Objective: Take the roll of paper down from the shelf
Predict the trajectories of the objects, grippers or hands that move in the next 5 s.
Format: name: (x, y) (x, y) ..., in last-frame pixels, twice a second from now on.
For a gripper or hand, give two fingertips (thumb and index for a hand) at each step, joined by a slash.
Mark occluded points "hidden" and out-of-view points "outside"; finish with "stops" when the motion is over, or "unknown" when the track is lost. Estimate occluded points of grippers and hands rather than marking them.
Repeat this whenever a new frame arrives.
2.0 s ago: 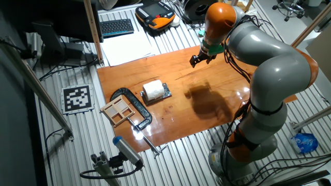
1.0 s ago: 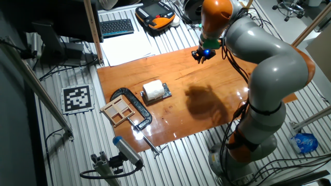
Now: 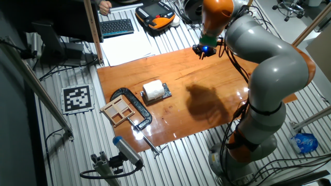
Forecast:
gripper: (200, 59)/(201, 59) (200, 55)/(201, 56) (200, 54)/(201, 55) (200, 55)/(200, 55) (200, 55)/(200, 55) (200, 55)/(200, 55) (200, 55)/(200, 55) (196, 57)/(198, 58) (189, 64)/(190, 65) (184, 70)/(186, 71) (183, 72)/(186, 75)

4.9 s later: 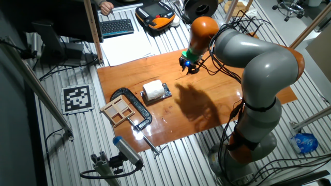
gripper: (183, 71)/(186, 74) (183, 72)/(186, 75) (183, 72)/(186, 75) (182, 72)/(187, 76) (182, 71)/(187, 77) (177, 76)/(181, 83) (171, 81)/(175, 89) (169, 82)/(173, 92) stops

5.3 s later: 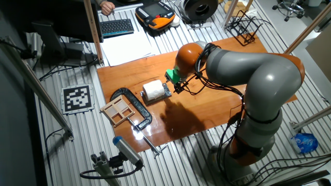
gripper: (167, 83)/(173, 92) (167, 83)/(173, 92) (163, 83)/(167, 93) (155, 83)/(158, 93) (151, 83)/(154, 93) (150, 81)/(154, 94) (150, 81)/(154, 94) (150, 81)/(154, 94) (150, 83)/(154, 95) (149, 84)/(154, 95) (150, 86)/(153, 94)

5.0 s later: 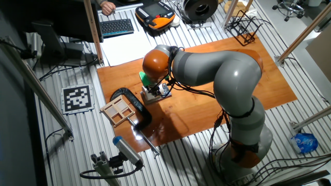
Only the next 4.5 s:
white paper roll: (154, 90) (154, 89) (155, 88) (160, 86) (164, 84) (168, 83) (172, 81) (174, 81) stops
human hand: (115, 7)/(112, 9) (115, 7)/(112, 9) (115, 7)/(112, 9) (115, 7)/(112, 10) (115, 8)/(112, 10) (115, 8)/(112, 10) (115, 8)/(112, 10) (115, 8)/(112, 10) (115, 8)/(113, 10) (117, 11)/(115, 16)
gripper: (150, 86)/(153, 94) (150, 85)/(154, 93) (153, 84)/(157, 91) (157, 83)/(161, 89) (162, 80)/(166, 86) (166, 78)/(170, 85) (170, 77)/(175, 83) (173, 76)/(178, 82) (173, 76)/(179, 81) (174, 77)/(181, 81)

